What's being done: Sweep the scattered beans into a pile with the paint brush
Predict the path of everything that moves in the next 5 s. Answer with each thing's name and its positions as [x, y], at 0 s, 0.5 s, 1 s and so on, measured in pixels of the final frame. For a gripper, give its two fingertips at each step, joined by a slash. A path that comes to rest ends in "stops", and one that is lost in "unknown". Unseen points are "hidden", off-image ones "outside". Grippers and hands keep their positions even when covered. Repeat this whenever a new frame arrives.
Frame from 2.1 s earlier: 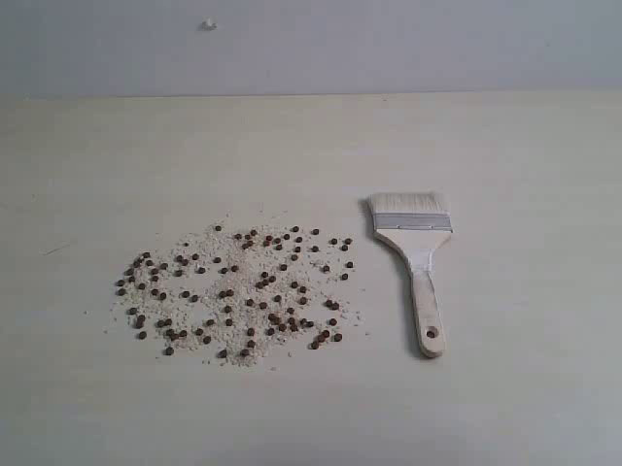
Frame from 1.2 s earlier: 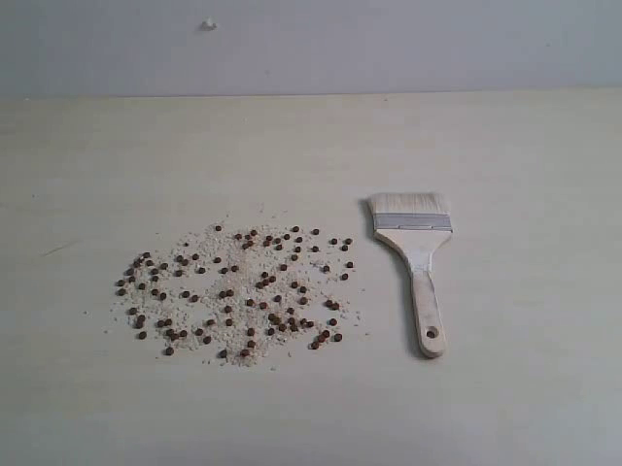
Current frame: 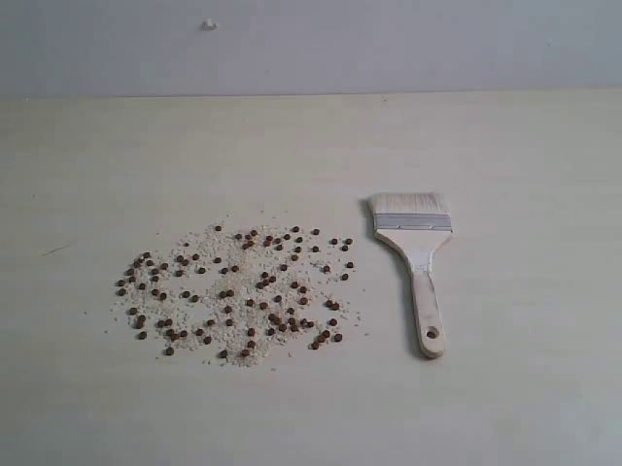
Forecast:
wooden paint brush: [416, 260] [416, 260] [416, 260] [416, 260] [416, 260] [416, 260] [417, 260] [417, 257] [415, 244] [419, 227] [426, 215]
robot's right gripper: outside [551, 200]/[551, 200] [403, 274]/[460, 274] [391, 278]/[445, 279] [398, 294]/[452, 295] [403, 304]/[458, 305] [407, 302]/[447, 302] [410, 300]/[439, 299] [408, 283]/[436, 281] [413, 243]/[441, 240] [434, 226]/[462, 219]

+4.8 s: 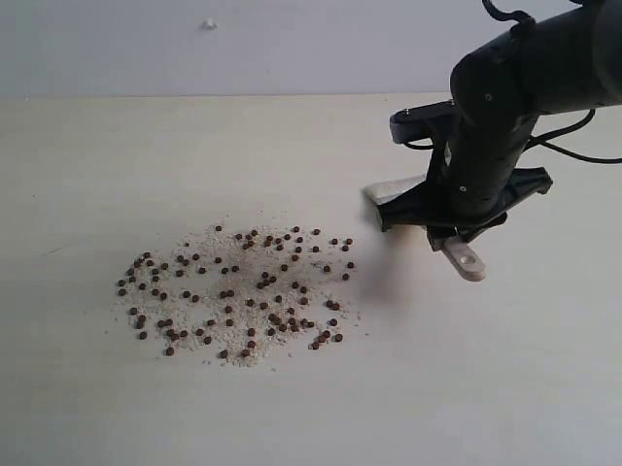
wooden paint brush: [429, 220] [421, 206] [415, 192] [415, 191] [410, 187] [406, 183] [402, 179] [398, 176] [395, 174] [394, 164] [329, 122]
robot's left gripper: outside outside outside [41, 13]/[41, 13] [245, 89]/[267, 142] [320, 122]/[340, 191] [358, 145]/[375, 210] [390, 142]/[408, 207] [392, 175]/[395, 187] [392, 166]/[396, 177] [351, 109]/[356, 118]
robot's right gripper: [432, 243]/[460, 236] [433, 218]/[461, 210] [423, 198]/[449, 188] [422, 197]/[449, 188] [417, 192]/[443, 182] [407, 175]/[434, 166] [407, 175]/[434, 166] [407, 175]/[434, 166] [403, 167]/[429, 158] [392, 85]/[456, 61] outside

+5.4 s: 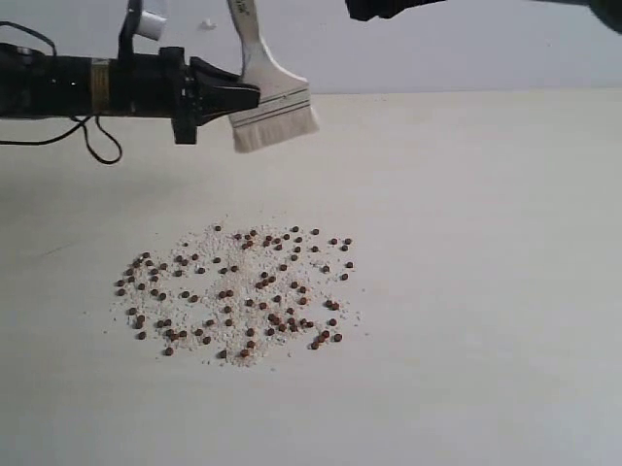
wooden paint brush: [265, 83] [245, 101] [271, 111] [292, 116] [303, 118] [307, 118] [309, 117] [318, 119] [370, 92] [390, 66] [381, 70]
robot's left gripper: [259, 92]/[262, 99] [242, 120]/[243, 127] [259, 133]/[260, 141] [291, 139]/[292, 146] [303, 143]/[303, 150] [305, 139]/[306, 147] [306, 129]/[308, 144] [286, 88]/[296, 122] [231, 79]/[232, 80] [137, 27]/[137, 27] outside
robot's right gripper: outside [234, 62]/[269, 21] [272, 69]/[285, 45] [268, 68]/[281, 46] [269, 63]/[280, 47] [273, 55]/[276, 51] [273, 53]/[276, 49] [282, 57]/[286, 54] [362, 30]/[370, 27] outside [331, 12]/[342, 9]

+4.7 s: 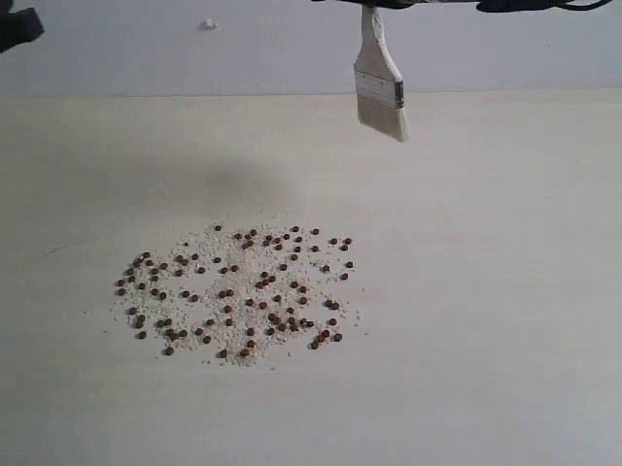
wooden paint brush: [378, 64] [383, 75] [400, 79] [435, 108] [364, 146] [369, 136] [350, 151] [344, 159] [356, 146] [367, 116] hidden
robot's right gripper: outside outside outside [395, 8]/[408, 1] [273, 93]/[282, 84] [303, 78]/[312, 68] [283, 103]/[289, 94] [274, 114]/[279, 105] [289, 94]/[295, 85] [307, 66]/[316, 56] [376, 8]/outside

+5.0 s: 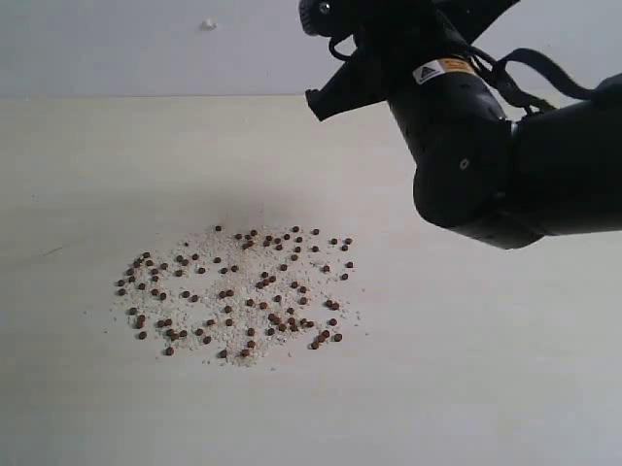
wooden paint brush: hidden [389, 170] [318, 199] [308, 163] [294, 139] [264, 165] [234, 191] [235, 221] [232, 160] [188, 194] [171, 237]
brown beans and white grains: [236, 291] [236, 291] [234, 292] [232, 293] [230, 294] [230, 295] [230, 295] [231, 298] [231, 299] [231, 301] [232, 307]
robot's right gripper: [376, 8]/outside [372, 107]/[382, 101] [284, 143]/[294, 138] [258, 139]/[269, 136] [258, 70]/[268, 62] [204, 120]/[209, 109] [179, 165]/[183, 155] [170, 207]/[173, 197] [184, 137]/[187, 125] [140, 180]/[140, 168] [115, 252]/[111, 241]

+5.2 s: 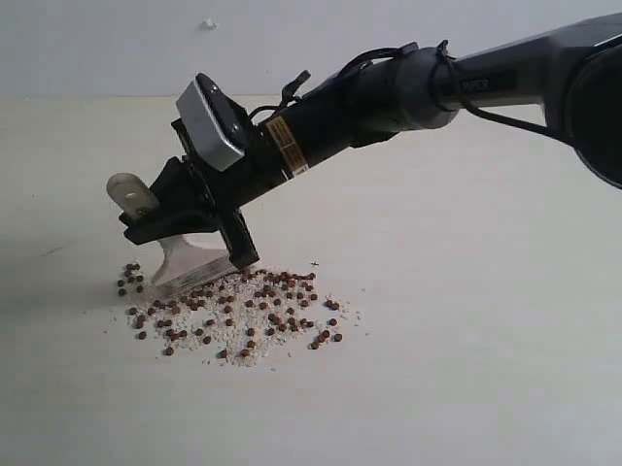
wooden paint brush: [177, 248] [145, 210] [110, 263] [124, 243] [109, 120] [132, 121] hidden [72, 244] [95, 247] [126, 246] [135, 244]
brown beans and white grains: [233, 312] [233, 312] [233, 314] [233, 315] [233, 315] [233, 315] [233, 315] [234, 315] [235, 315] [242, 314] [247, 314]
robot's right gripper: [127, 237]/[124, 226] [65, 236]/[60, 222] [60, 265]/[56, 253] [62, 229]/[58, 217] [26, 36]/[35, 29] [89, 72]/[104, 73] [59, 148]/[75, 147] [31, 170]/[46, 168] [79, 184]/[93, 184] [123, 190]/[136, 190] [134, 184]/[147, 182]

